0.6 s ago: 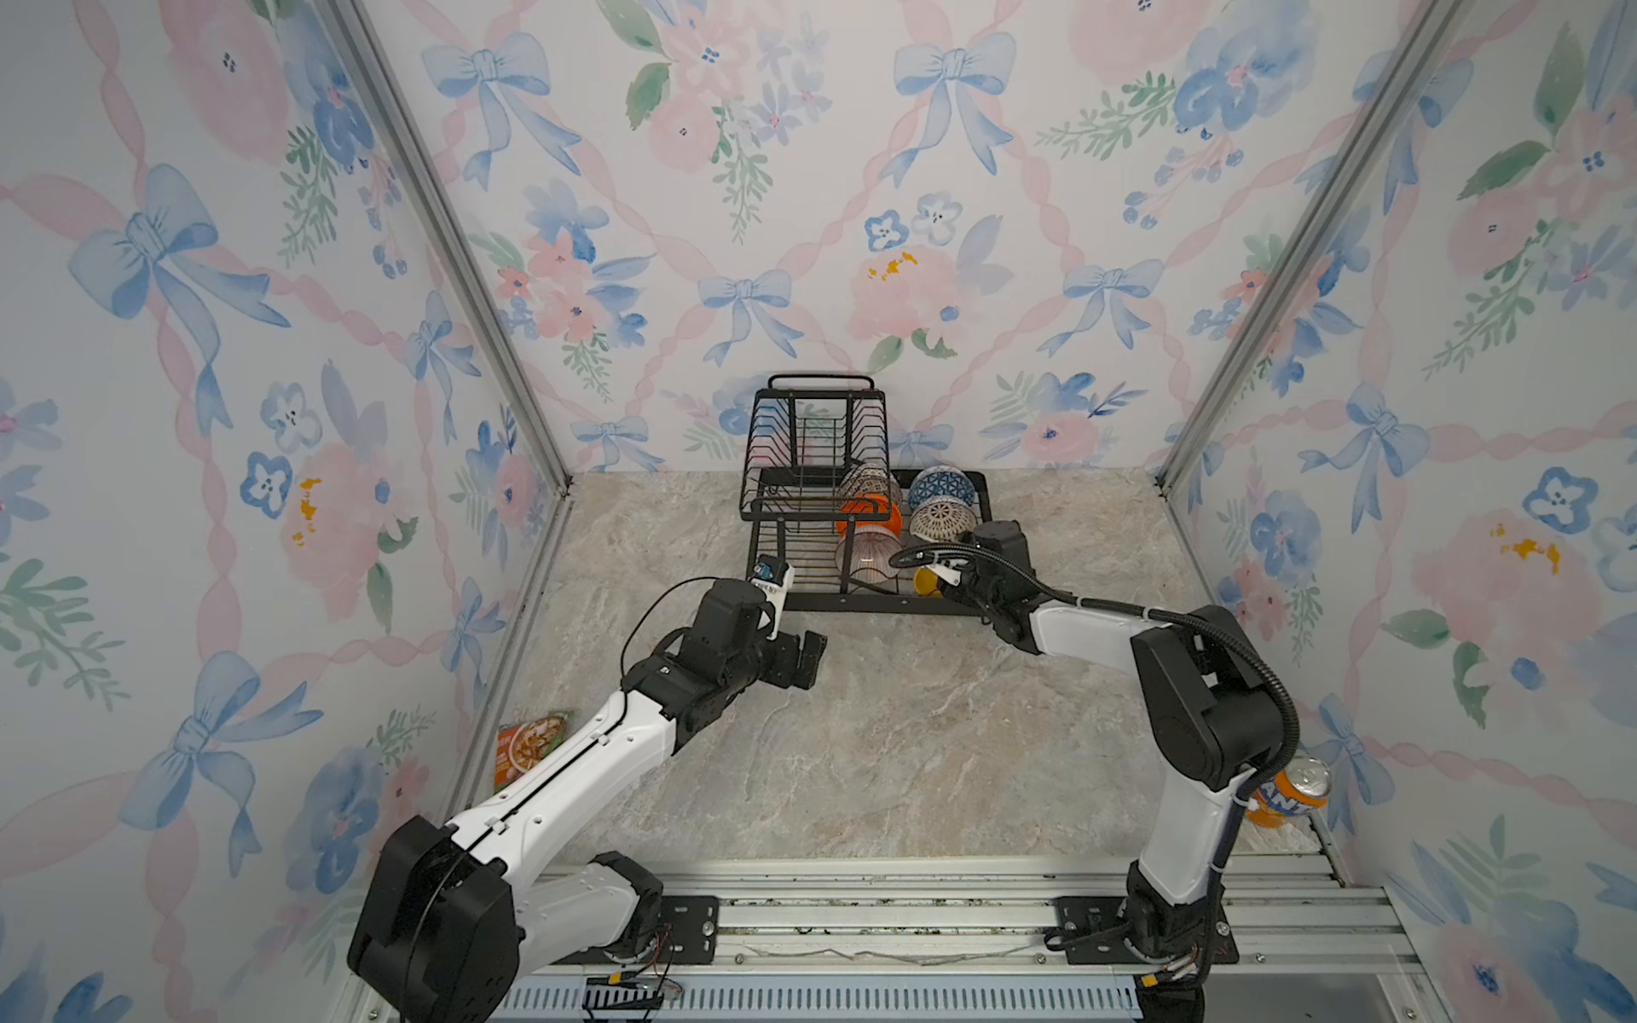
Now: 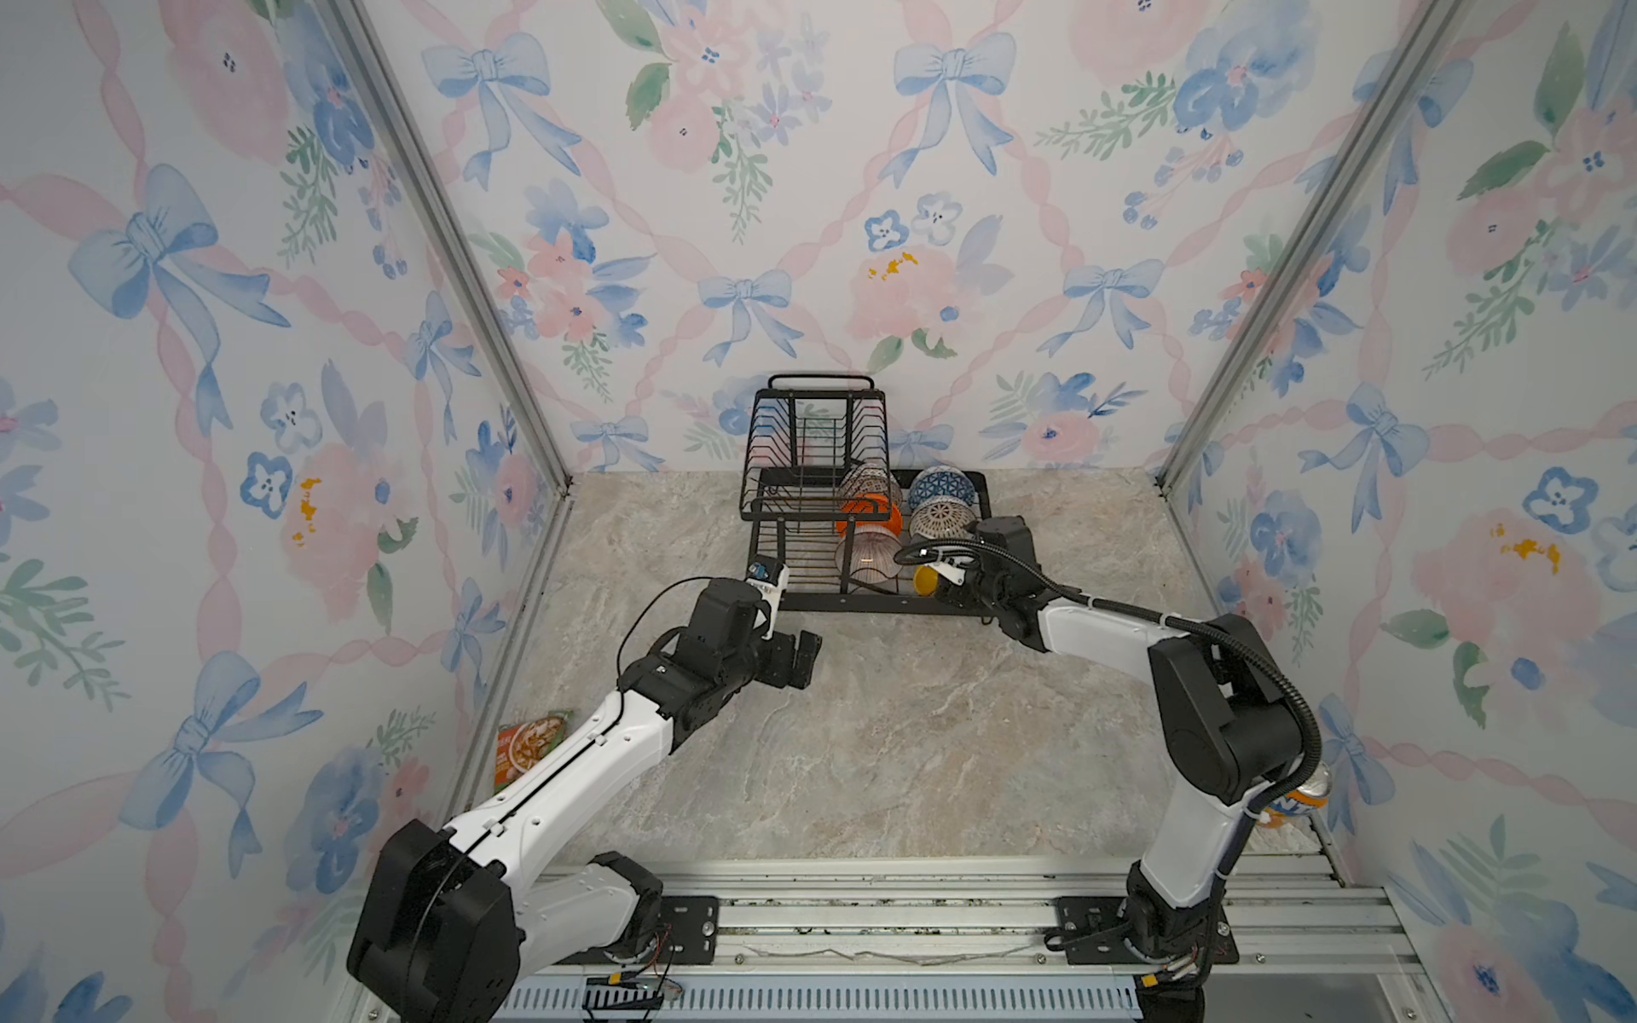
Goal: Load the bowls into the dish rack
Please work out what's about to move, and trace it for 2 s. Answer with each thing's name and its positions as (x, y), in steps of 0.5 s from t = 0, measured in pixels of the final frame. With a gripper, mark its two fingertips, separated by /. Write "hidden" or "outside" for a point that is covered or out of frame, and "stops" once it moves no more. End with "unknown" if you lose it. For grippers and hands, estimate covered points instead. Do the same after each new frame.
robot's left gripper: (758, 625)/(819, 643) (749, 620)/(811, 637) (666, 624)/(733, 622) (622, 643)/(689, 634) (620, 635)/(683, 625)
robot's right gripper: (942, 576)/(965, 529) (953, 573)/(988, 520) (1021, 581)/(1087, 553) (1080, 626)/(1151, 635) (1064, 618)/(1130, 625)

